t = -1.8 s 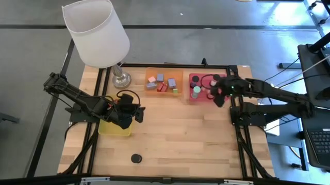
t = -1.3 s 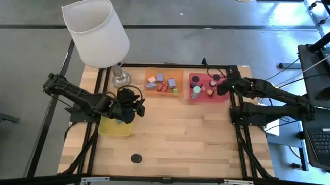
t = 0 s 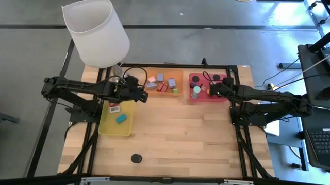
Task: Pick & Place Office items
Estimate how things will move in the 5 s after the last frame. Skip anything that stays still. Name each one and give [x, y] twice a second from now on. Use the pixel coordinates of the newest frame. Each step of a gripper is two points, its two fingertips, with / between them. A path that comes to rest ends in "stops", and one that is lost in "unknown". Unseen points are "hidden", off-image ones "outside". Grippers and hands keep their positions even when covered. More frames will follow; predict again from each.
robot's left gripper: [139, 85]/[145, 88] [140, 86]/[145, 89] [155, 110]/[157, 116] [150, 138]/[149, 147] [148, 147]/[147, 157] [140, 152]/[136, 160] [136, 157]/[130, 164] [139, 151]/[134, 163] [139, 153]/[134, 165] [138, 151]/[133, 163] [137, 154]/[132, 165]
robot's right gripper: [218, 85]/[225, 86] [215, 87]/[225, 86] [215, 77]/[227, 75] [214, 78]/[225, 75] [211, 82]/[222, 78] [211, 80]/[222, 79] [211, 80]/[222, 80] [210, 81]/[221, 81] [207, 85]/[218, 84] stops

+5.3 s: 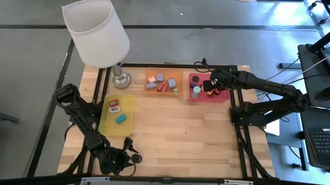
blue sand timer with black caps: [137, 158] [137, 158] [142, 142] [149, 121] [155, 98] [163, 94] [172, 89] [174, 89] [174, 89] [174, 90] [181, 88]
robot's left gripper: [138, 154]/[134, 165] [140, 153]/[136, 164] [140, 154]/[137, 162] [146, 120]/[148, 129] [144, 91]/[149, 101] [160, 89]/[165, 100] [162, 85]/[167, 96] [163, 83]/[168, 94] [164, 84]/[168, 95] [164, 84]/[169, 97] [155, 75]/[161, 90]
robot's right gripper: [206, 86]/[217, 85] [206, 86]/[217, 85] [205, 87]/[216, 86] [189, 93]/[196, 90] [190, 86]/[184, 82] [185, 89]/[178, 86] [187, 89]/[178, 86] [186, 89]/[178, 86] [185, 89]/[179, 87] [184, 89]/[179, 87] [178, 88]/[175, 86]

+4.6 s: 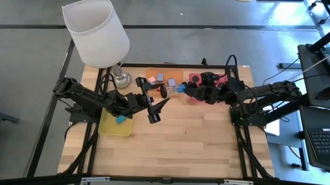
blue sand timer with black caps: [174, 90] [183, 88] [192, 85] [199, 83] [206, 81] stops
robot's left gripper: [164, 84]/[169, 97] [153, 75]/[159, 88] [150, 84]/[156, 96] [147, 83]/[155, 92] [149, 79]/[158, 87] [149, 71]/[159, 79] [149, 68]/[159, 75] [149, 67]/[159, 74] [149, 67]/[159, 75] [137, 72]/[149, 77] [138, 75]/[149, 80]
robot's right gripper: [184, 89]/[179, 88] [175, 88]/[174, 86] [186, 84]/[191, 82] [205, 78]/[210, 76] [213, 77]/[219, 75] [207, 78]/[214, 75] [205, 79]/[211, 77] [204, 80]/[211, 77] [204, 76]/[213, 72] [208, 69]/[217, 62] [212, 81]/[219, 74]

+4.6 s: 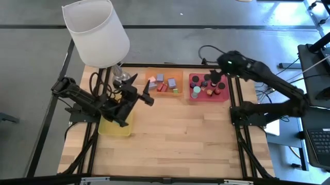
robot's left gripper: [138, 74]/[149, 79] [138, 74]/[149, 80] [138, 75]/[149, 80] [138, 75]/[149, 80] [138, 75]/[149, 80] [138, 75]/[149, 80] [170, 86]/[175, 97] [168, 74]/[171, 83] [140, 76]/[142, 83] [129, 79]/[130, 86] [127, 81]/[128, 88]
robot's right gripper: [209, 70]/[218, 63] [213, 84]/[218, 76] [217, 85]/[222, 80] [213, 87]/[217, 82] [209, 90]/[214, 86] [211, 87]/[217, 83] stops

